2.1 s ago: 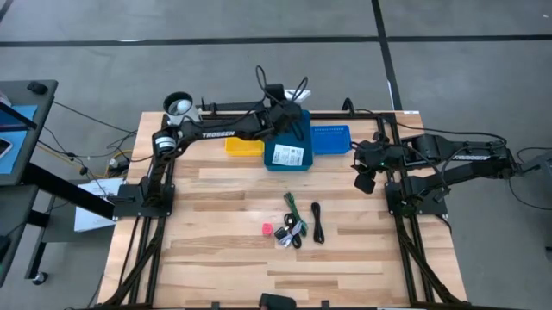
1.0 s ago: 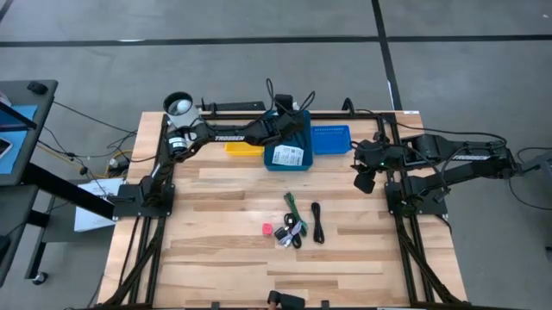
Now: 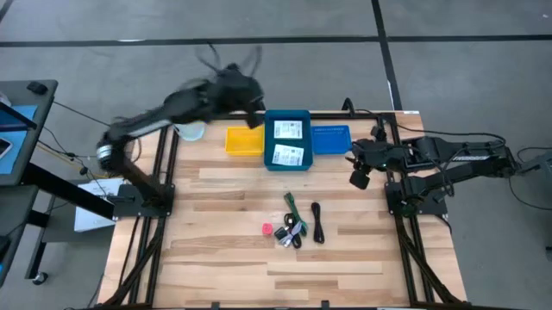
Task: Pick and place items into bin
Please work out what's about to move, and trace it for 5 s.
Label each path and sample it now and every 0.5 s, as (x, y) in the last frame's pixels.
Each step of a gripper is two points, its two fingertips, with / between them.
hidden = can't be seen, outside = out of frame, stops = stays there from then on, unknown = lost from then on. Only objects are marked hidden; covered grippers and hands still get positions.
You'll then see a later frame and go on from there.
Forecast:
black cable bundle: (317, 222) (317, 222) (317, 222) (317, 222) (317, 222) (317, 220) (317, 203) (326, 164) hidden hidden hidden
robot's left gripper: (257, 87)/(261, 96) (220, 107)/(223, 117) (211, 143)/(212, 152) (209, 155)/(209, 165) (210, 157)/(210, 167) (210, 163)/(209, 173) stops
robot's right gripper: (345, 158)/(348, 151) (334, 177)/(339, 172) (325, 197)/(329, 193) (315, 218)/(320, 215) (313, 221)/(321, 217) (315, 222)/(323, 218) (316, 203)/(316, 203) (328, 157)/(329, 157) (340, 122)/(341, 121) (329, 127)/(330, 126) (326, 132)/(328, 129)

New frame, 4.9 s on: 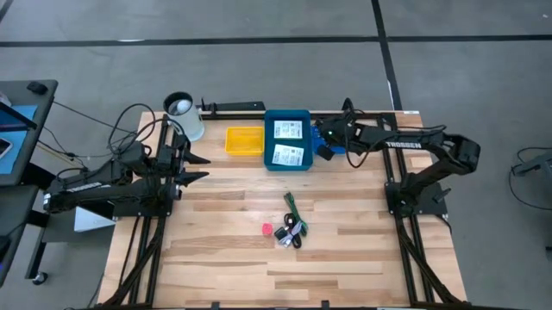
green cable bundle: (296, 214) (296, 214) (296, 214) (296, 214) (296, 214) (296, 214) (298, 214) hidden (319, 146) (329, 134) (336, 126)
robot's right gripper: (327, 131)/(328, 130) (323, 136)/(327, 129) (323, 144)/(327, 136) (302, 175)/(307, 166) (291, 194)/(299, 185) (287, 207)/(295, 198) (293, 209)/(300, 201) (298, 201)/(299, 200) (311, 155)/(311, 155) (329, 120)/(329, 120) (340, 116)/(340, 116)

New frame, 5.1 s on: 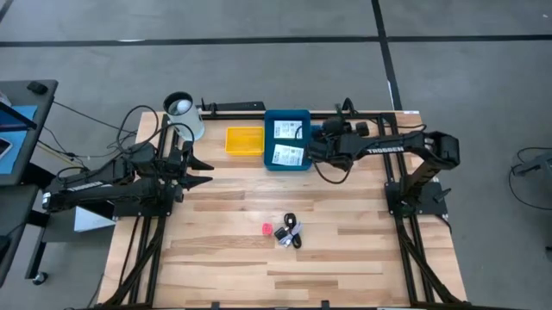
white cable bundle: (291, 234) (291, 234) (291, 234) (291, 234) (291, 234) (291, 234) (291, 234) (291, 234) (291, 232) (292, 227) (299, 208)
black plug adapter: (281, 232) (281, 232) (281, 232) (281, 232) (281, 232) (281, 232) (281, 232) (281, 232) (280, 229) (279, 223) (278, 219)
robot's right gripper: (341, 115)/(342, 115) (342, 113)/(343, 113) (340, 116)/(341, 116) (337, 116)/(341, 116) (327, 124)/(335, 122) (303, 159)/(309, 154) (295, 213)/(295, 206) (300, 222)/(299, 214) (300, 230)/(298, 223) (301, 228)/(298, 223) (311, 208)/(311, 208)

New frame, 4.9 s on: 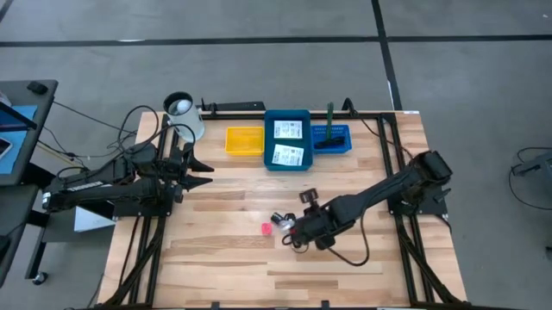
white cable bundle: (292, 224) (317, 146) hidden hidden (338, 138) stops
robot's right gripper: (305, 217)/(305, 217) (330, 149)/(330, 149) (343, 131)/(344, 130) (339, 139)/(341, 131) (305, 179)/(312, 171) (297, 221)/(307, 215) (289, 237)/(299, 231) (303, 230)/(306, 229) (329, 187)/(330, 186) (339, 140)/(340, 140) (338, 127)/(339, 127)

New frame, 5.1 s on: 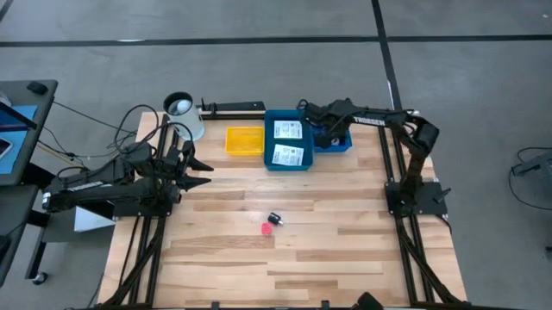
robot's left gripper: (213, 170)/(210, 179) (213, 170)/(210, 179) (214, 164)/(213, 173) (221, 159)/(220, 167) (240, 193)/(239, 202) (233, 200)/(234, 209) (247, 214)/(248, 223) (260, 233)/(259, 242) (264, 227)/(264, 235) (268, 224)/(269, 232) (274, 224)/(274, 233)
robot's right gripper: (338, 129)/(339, 128) (329, 132)/(333, 127) (324, 150)/(327, 139) (316, 180)/(318, 167) (328, 188)/(332, 176) (328, 194)/(332, 181) (330, 203)/(333, 190) (334, 217)/(336, 203) (337, 223)/(338, 209) stops

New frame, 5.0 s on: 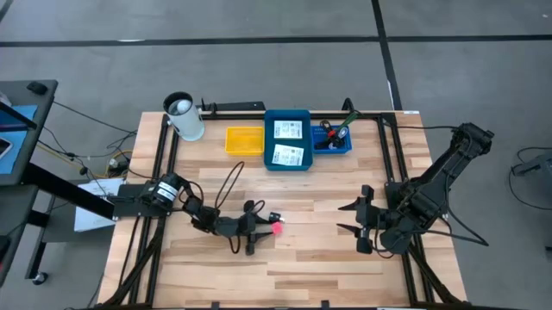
small pink block: (277, 227) (278, 228) (279, 229) (280, 230) (282, 232) (283, 233) (283, 226) (268, 196) (249, 154) (239, 135) (241, 139)
robot's left gripper: (274, 224)/(274, 233) (276, 226)/(277, 234) (277, 228)/(277, 237) (279, 230)/(279, 240) (284, 231)/(284, 244) (286, 230)/(286, 242) (289, 236)/(289, 244) (270, 193)/(273, 201) (248, 150)/(253, 156) (238, 134)/(243, 140) (238, 133)/(244, 140)

